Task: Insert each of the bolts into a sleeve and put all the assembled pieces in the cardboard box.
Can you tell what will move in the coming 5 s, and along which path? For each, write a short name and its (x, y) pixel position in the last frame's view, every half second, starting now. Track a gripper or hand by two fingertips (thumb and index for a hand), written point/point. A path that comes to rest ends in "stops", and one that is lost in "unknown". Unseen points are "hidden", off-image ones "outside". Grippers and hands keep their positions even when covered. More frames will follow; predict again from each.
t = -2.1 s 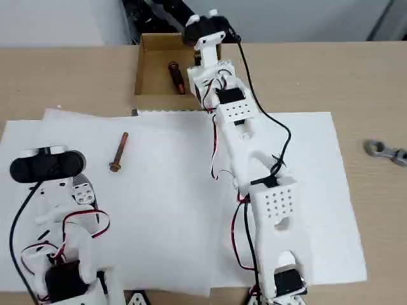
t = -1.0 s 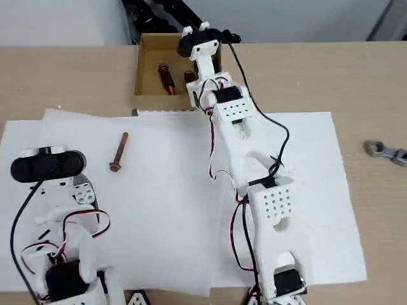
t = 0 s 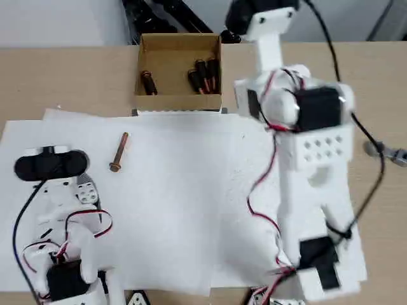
copper-coloured flanged bolt: (119, 152) (119, 152) (119, 152) (119, 152) (119, 152) (119, 152) (119, 152) (117, 152) (114, 151) (117, 155) (119, 171)
left gripper: (70, 174)/(83, 172) (76, 166)/(89, 163) (81, 158)/(96, 155) (84, 150)/(98, 147) (87, 139)/(103, 136) (101, 147)/(120, 145) (105, 153)/(123, 152) (106, 153)/(120, 154) (106, 152)/(116, 156) (105, 158)/(112, 165) (106, 170)/(109, 180)
right gripper: (256, 89)/(280, 85) (274, 135)/(299, 132) (292, 181)/(317, 178) (299, 199)/(325, 197) stops

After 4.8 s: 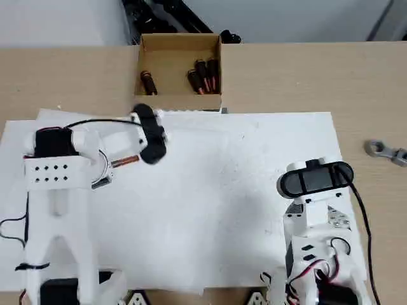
copper-coloured flanged bolt: (117, 164) (121, 182) (121, 180) (120, 179) (120, 179) (120, 179) (120, 179) (120, 178) (118, 178) (110, 177) (99, 173)
white paper sheet: (120, 199) (120, 199) (120, 197) (120, 195) (120, 195) (120, 195) (120, 195) (120, 194) (114, 196) (109, 198) (107, 198)
left gripper: (102, 164)/(106, 173) (111, 179)/(113, 189) (108, 178)/(113, 189) (106, 177)/(114, 189) (102, 187)/(123, 176) (93, 189)/(118, 169) (95, 187)/(117, 166) (105, 189)/(123, 169) (111, 185)/(123, 173) (105, 180)/(114, 174) (95, 174)/(105, 170)
right gripper: (299, 199)/(325, 197) (299, 199)/(325, 197) (299, 199)/(325, 197) (299, 199)/(325, 197) (292, 199)/(318, 196) stops

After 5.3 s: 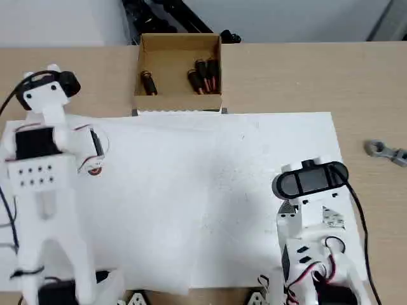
white paper sheet: (107, 198) (107, 198) (107, 198) (107, 198) (107, 198) (107, 198) (107, 198) (107, 198) (107, 198) (129, 198) (159, 197)
left gripper: (89, 168)/(99, 166) (75, 158)/(85, 156) (74, 159)/(85, 158) (74, 153)/(85, 152) (72, 153)/(83, 152) (71, 154)/(81, 152) stops
right gripper: (291, 199)/(319, 197) (284, 209)/(310, 208) (298, 207)/(324, 209) (294, 219)/(319, 222) (293, 220)/(318, 223) stops
hand on the right: outside outside outside outside outside outside (331, 287)/(337, 264) (374, 215)/(374, 197) (262, 185)/(255, 170) (179, 211)/(176, 191) (190, 203)/(199, 184)

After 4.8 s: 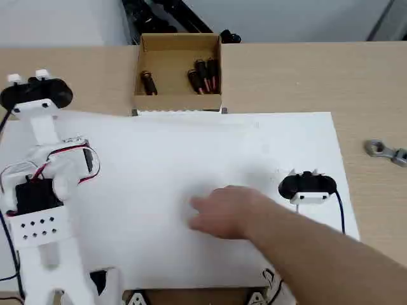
black cylindrical sleeve: hidden hidden hidden hidden (210, 179) (210, 179) (210, 179) (210, 179) (208, 180) (207, 182) (206, 187)
white paper sheet: (151, 198) (170, 196) stops
left gripper: (69, 155)/(79, 154) (69, 155)/(79, 154) (66, 152)/(76, 151) (69, 155)/(79, 154) (72, 159)/(82, 158) (73, 161)/(83, 160) (70, 159)/(80, 158) (67, 159)/(78, 158) (67, 159)/(78, 158) (65, 161)/(77, 160) (67, 166)/(79, 164)
right gripper: (291, 222)/(316, 224) (291, 222)/(316, 224) (291, 222)/(316, 224) (291, 222)/(316, 224) (291, 222)/(316, 224) (290, 221)/(315, 223) (286, 213)/(311, 212) (288, 184)/(313, 179) (260, 163)/(281, 147) (217, 170)/(228, 151) (205, 181)/(212, 160)
hand on the right: (189, 224)/(193, 201) (191, 171)/(207, 157) (187, 148)/(204, 136) outside outside outside outside outside outside outside outside

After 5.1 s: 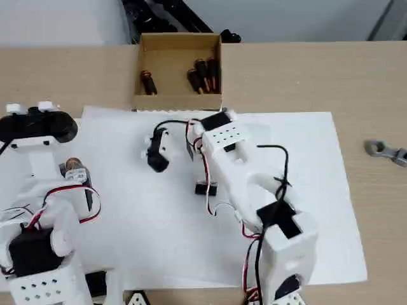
copper-coloured flanged bolt: (75, 169) (75, 169) (75, 169) (75, 169) (75, 169) (75, 169) (75, 169) (75, 169) (75, 169) (84, 171) (95, 174)
black cylindrical sleeve: (206, 189) (202, 218) (202, 218) hidden hidden hidden hidden hidden hidden hidden hidden
left gripper: (67, 167)/(80, 165) (67, 167)/(80, 165) (67, 167)/(80, 165) (67, 167)/(80, 165) (67, 167)/(80, 165) (67, 167)/(80, 165) (67, 167)/(80, 165) (67, 167)/(80, 165) (67, 167)/(80, 165) (77, 170)/(89, 168) (89, 173)/(100, 173)
right gripper: (204, 183)/(211, 162) (210, 173)/(218, 153) (204, 201)/(215, 179) (201, 222)/(211, 201) (201, 229)/(211, 207) (201, 232)/(208, 214) (202, 228)/(208, 216) (204, 218)/(211, 206) (206, 208)/(214, 197) (218, 200)/(226, 189) (232, 191)/(241, 181)

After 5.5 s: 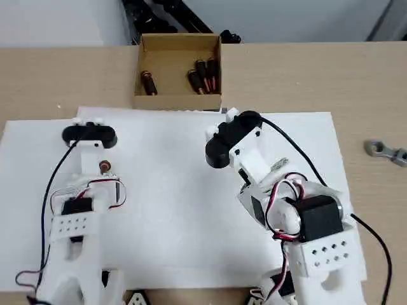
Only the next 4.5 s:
copper-coloured flanged bolt: (106, 177) (110, 186) (114, 195) (117, 202) (117, 202) (117, 202) (117, 201) (115, 196) (101, 183) (76, 156)
black cylindrical sleeve: (247, 175) (248, 177) (248, 178) (248, 179) (248, 180) (249, 180) (251, 181) (253, 186) (256, 180) (264, 159)
left gripper: (101, 177)/(111, 177) (100, 179)/(113, 180) (99, 181)/(116, 183) (98, 184)/(118, 187) (101, 191)/(123, 193) (104, 198)/(127, 198) (110, 200)/(128, 200) (111, 194)/(121, 194) (96, 180)/(106, 180) (69, 151)/(83, 149)
right gripper: (246, 183)/(256, 173) (246, 184)/(257, 174) (247, 185)/(257, 175) (247, 186)/(257, 176) (247, 187)/(257, 177) (248, 187)/(258, 178) (250, 189)/(260, 179) (251, 194)/(262, 184) (253, 187)/(264, 177) (257, 163)/(273, 155)

